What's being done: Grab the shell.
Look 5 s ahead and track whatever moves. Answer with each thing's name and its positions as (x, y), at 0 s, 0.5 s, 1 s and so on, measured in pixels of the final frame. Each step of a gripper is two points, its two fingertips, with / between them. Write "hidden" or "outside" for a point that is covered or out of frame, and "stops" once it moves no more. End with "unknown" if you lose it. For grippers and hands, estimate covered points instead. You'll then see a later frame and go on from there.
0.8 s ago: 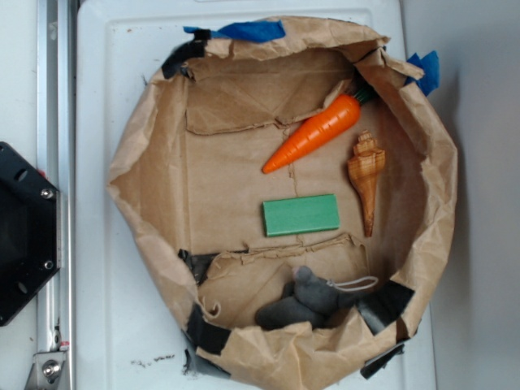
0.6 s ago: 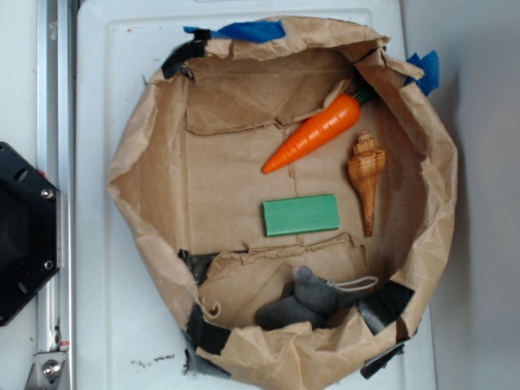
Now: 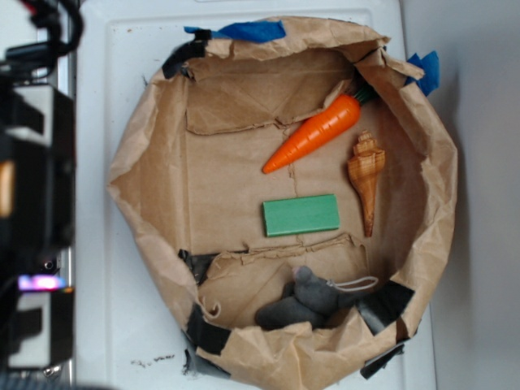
robot's right gripper: (73, 163)/(73, 301) (149, 210)/(106, 336) (146, 208)/(101, 335) (213, 180)/(148, 283) (271, 134)/(211, 219) (333, 118)/(285, 184) (354, 175)/(300, 234) (352, 180)/(294, 240) (357, 145)/(297, 203) (341, 146)/(285, 198) (362, 141)/(305, 193)

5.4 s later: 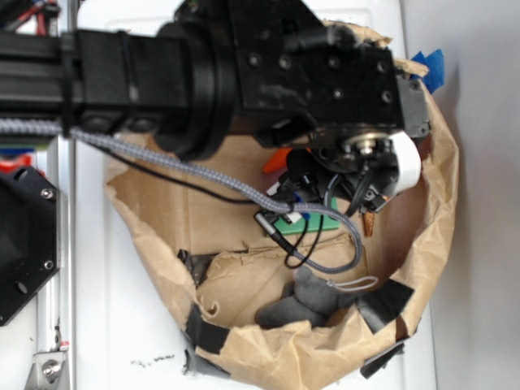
brown spiral shell: (366, 175) (366, 175) (366, 175) (366, 175) (367, 176) (369, 186) (366, 192) (361, 196) (360, 196) (351, 200) (325, 184)
green rectangular block: (301, 215) (301, 215) (301, 215) (301, 215) (300, 216) (301, 220) (303, 224) (305, 227) (305, 227) (301, 226) (297, 224)
robot's right gripper: (362, 140)/(305, 192) (375, 141)/(317, 192) (387, 138)/(329, 185) (391, 133)/(329, 175) (389, 138)/(327, 176) (376, 152)/(315, 188) (376, 157)/(317, 191) (373, 168)/(331, 198) (372, 170)/(333, 197) (357, 177)/(323, 208) (304, 151)/(287, 204)

